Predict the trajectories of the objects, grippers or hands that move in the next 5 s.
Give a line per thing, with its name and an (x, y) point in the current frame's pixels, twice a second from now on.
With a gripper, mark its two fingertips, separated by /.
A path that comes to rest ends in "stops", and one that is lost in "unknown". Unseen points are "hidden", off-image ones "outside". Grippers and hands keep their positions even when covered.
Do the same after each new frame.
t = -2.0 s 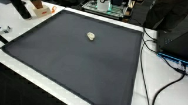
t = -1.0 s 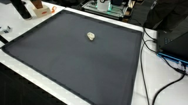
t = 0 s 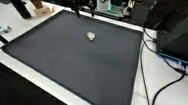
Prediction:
gripper: (80, 18)/(93, 17) (81, 27)/(93, 27) (79, 28)/(90, 31) (81, 26)/(92, 31) (86, 27)/(98, 32) (89, 30)/(100, 36) (88, 31)/(99, 39) (86, 31)/(96, 39) (80, 30)/(90, 39) (74, 30)/(82, 38) (73, 30)/(81, 35)

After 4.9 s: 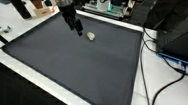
gripper: (73, 30)/(80, 36) (75, 30)/(83, 31) (77, 30)/(85, 29) (78, 30)/(87, 28) (77, 30)/(86, 29) (77, 31)/(88, 30) (81, 30)/(93, 28) (85, 27)/(99, 24) (86, 24)/(100, 21) (88, 27)/(101, 23) (90, 32)/(101, 29)

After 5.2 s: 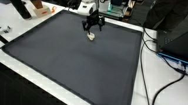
gripper: (90, 34)/(100, 31) (89, 37)/(96, 35) (90, 37)/(92, 37) (90, 37)/(92, 37) (89, 38)/(93, 37) (86, 36)/(97, 34) (87, 30)/(101, 30) (90, 28)/(104, 28) (92, 30)/(104, 32) (89, 34)/(100, 37) (87, 36)/(97, 40)

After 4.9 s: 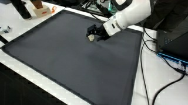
gripper: (87, 36)/(97, 40) (87, 34)/(96, 40) (88, 32)/(96, 39) (87, 32)/(95, 40) (86, 33)/(95, 40) (84, 32)/(95, 39) (84, 28)/(96, 33) (82, 26)/(93, 27) (82, 26)/(92, 23) (82, 27)/(91, 22) (83, 31)/(91, 26)

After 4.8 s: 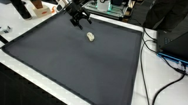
gripper: (83, 29)/(91, 24) (83, 33)/(91, 28) (82, 37)/(90, 30) (83, 39)/(92, 32) (84, 40)/(93, 32) (85, 39)/(94, 31) (86, 36)/(97, 28) (88, 26)/(102, 21) (87, 16)/(101, 17) (85, 12)/(99, 15) (88, 16)/(99, 20)

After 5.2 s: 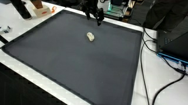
gripper: (89, 20)/(99, 25) (89, 28)/(96, 34) (88, 31)/(95, 38) (89, 35)/(93, 39) (90, 37)/(91, 38) (90, 37)/(91, 38) (89, 36)/(92, 39) (88, 32)/(94, 39) (88, 27)/(95, 33) (84, 22)/(89, 26) (82, 22)/(85, 24)

